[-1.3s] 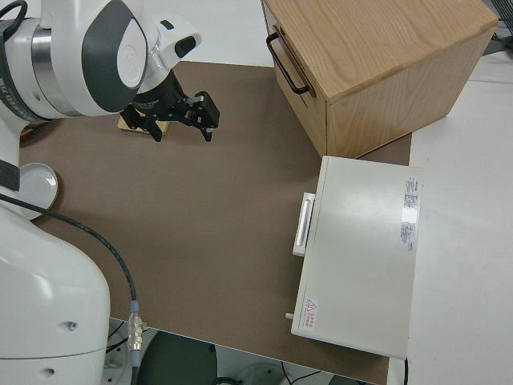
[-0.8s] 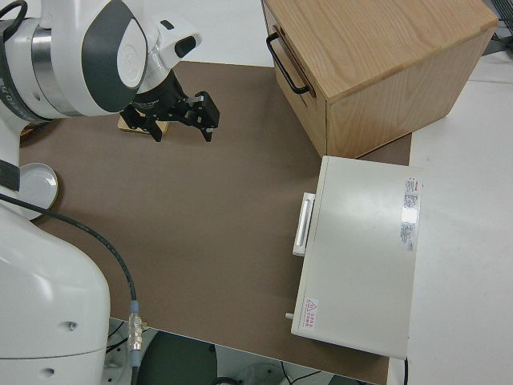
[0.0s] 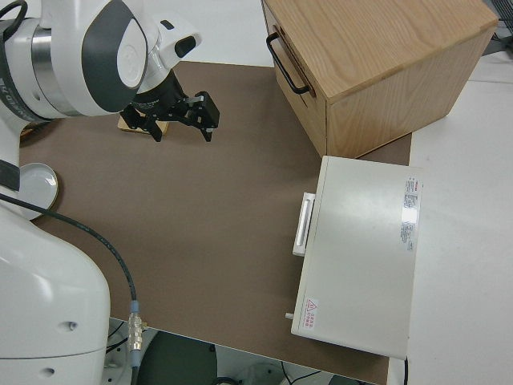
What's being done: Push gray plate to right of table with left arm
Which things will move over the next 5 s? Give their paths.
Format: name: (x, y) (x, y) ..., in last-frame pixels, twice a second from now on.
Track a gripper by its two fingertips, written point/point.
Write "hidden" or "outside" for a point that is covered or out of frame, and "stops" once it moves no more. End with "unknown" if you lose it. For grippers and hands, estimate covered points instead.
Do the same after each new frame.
gray plate: (28, 192) (28, 192) (28, 192) (28, 192) (28, 192) (29, 193) (30, 193) (47, 195) (94, 201) (141, 206) (167, 209)
left gripper: outside outside outside outside (4, 195)/(2, 198) (5, 195)/(3, 198) (6, 195)/(4, 198) (22, 197)/(21, 199) (69, 203)/(68, 205) (117, 208)/(115, 211) (142, 209)/(134, 212)

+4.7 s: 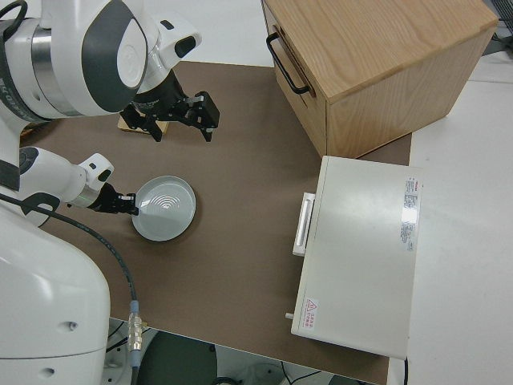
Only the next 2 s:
gray plate: (163, 209) (171, 210) (178, 211) stops
left gripper: (139, 211)/(137, 214) (145, 207)/(131, 211) (151, 202)/(125, 208) outside outside

